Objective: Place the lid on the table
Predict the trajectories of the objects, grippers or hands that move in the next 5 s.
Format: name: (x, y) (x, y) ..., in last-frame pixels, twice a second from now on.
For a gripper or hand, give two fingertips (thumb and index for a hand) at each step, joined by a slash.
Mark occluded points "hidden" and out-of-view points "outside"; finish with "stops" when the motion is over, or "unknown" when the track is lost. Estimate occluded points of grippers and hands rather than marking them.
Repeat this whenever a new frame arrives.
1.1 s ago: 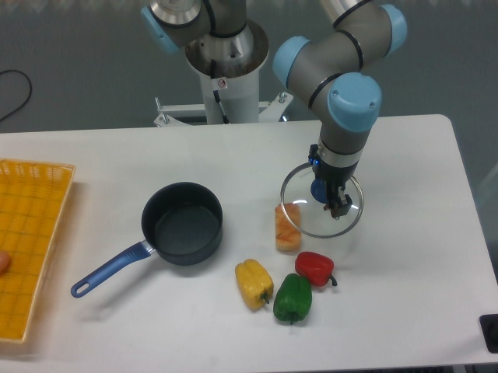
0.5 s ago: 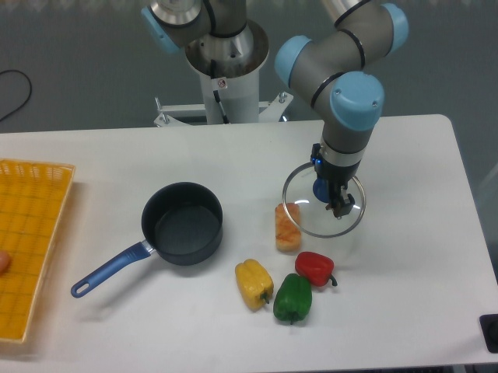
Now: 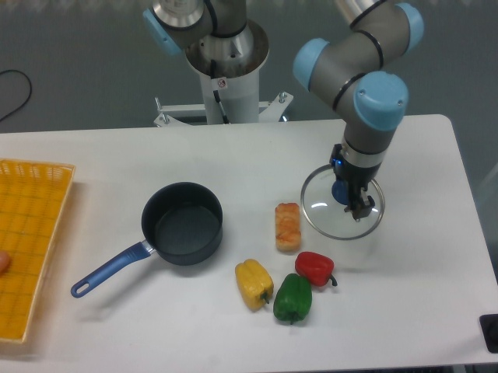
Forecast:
glass lid with blue knob: (342, 202) (360, 222) (377, 229) (380, 232) (380, 236) (381, 240) (381, 243) stops
human hand: outside outside (8, 350)/(0, 346) (12, 354)/(0, 354) (4, 357)/(0, 357) (9, 357)/(0, 357) (12, 356)/(0, 353) (18, 350)/(2, 340) (23, 346)/(3, 329) outside (37, 325)/(21, 314)
gripper: (350, 210)/(341, 189) (364, 233)/(355, 212) (384, 239)/(375, 217) (386, 241)/(377, 220) (387, 243)/(378, 223) (387, 249)/(378, 228) (387, 251)/(378, 230) (388, 252)/(379, 232) stops

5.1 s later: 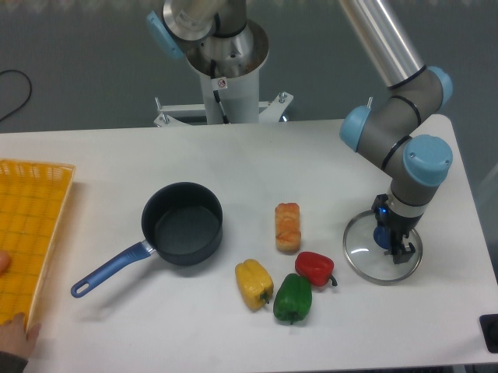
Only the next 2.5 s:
gripper: (389, 254)/(380, 234) (389, 256)/(381, 236) (391, 259)/(380, 232) (394, 257)/(379, 222) (384, 239)/(369, 205) (369, 231)/(357, 195)

